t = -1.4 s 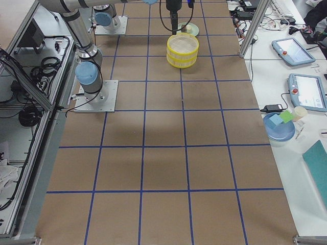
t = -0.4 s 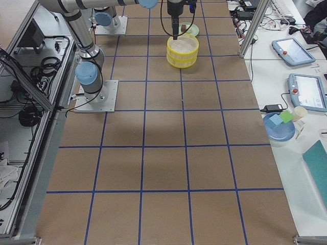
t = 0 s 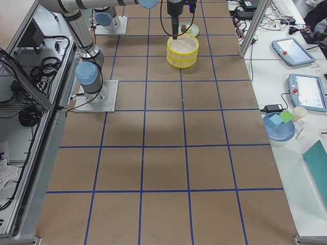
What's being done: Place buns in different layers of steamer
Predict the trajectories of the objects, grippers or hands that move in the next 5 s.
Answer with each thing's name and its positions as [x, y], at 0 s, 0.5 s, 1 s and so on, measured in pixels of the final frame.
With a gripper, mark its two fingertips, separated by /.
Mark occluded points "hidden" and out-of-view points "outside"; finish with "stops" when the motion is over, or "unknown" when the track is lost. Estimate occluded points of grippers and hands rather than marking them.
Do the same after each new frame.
yellow steamer layer: [182, 47] [182, 47] [182, 47] [182, 47] [182, 47] [182, 47] [180, 47] [175, 46] [169, 44] stops
left gripper: [175, 39]/[175, 36] [179, 44]/[179, 41] [182, 48]/[182, 45] [186, 52]/[186, 49] [185, 54]/[185, 52] [185, 56]/[185, 54] [183, 56]/[183, 55] [178, 56]/[178, 54] [174, 55]/[174, 54] stops

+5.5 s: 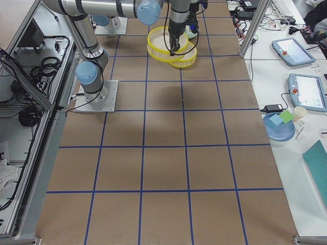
yellow steamer layer: [168, 44] [168, 44] [168, 44] [173, 44] [178, 43] [183, 42] [183, 44] [183, 45] stops
left gripper: [172, 56]/[172, 54] [172, 56]/[172, 54] [172, 56]/[172, 54] [177, 54]/[177, 53] [181, 53]/[181, 51] [186, 52]/[186, 50] [186, 53]/[186, 51] [186, 54]/[186, 53] [185, 56]/[185, 54] stops
right gripper: [183, 32]/[189, 32] [181, 37]/[187, 37] [179, 41]/[186, 41] [180, 35]/[186, 35] [180, 30]/[187, 30] [181, 25]/[187, 25] stops

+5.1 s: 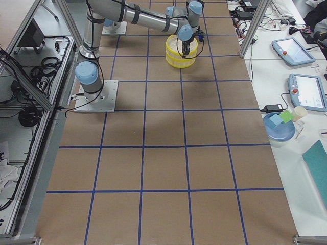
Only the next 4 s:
brown bun: hidden hidden hidden [188, 35] [189, 47] stops
left gripper: [184, 58]/[184, 55] [186, 49]/[186, 46] [185, 39]/[185, 36] [179, 34]/[179, 31] [174, 35]/[174, 32] stops

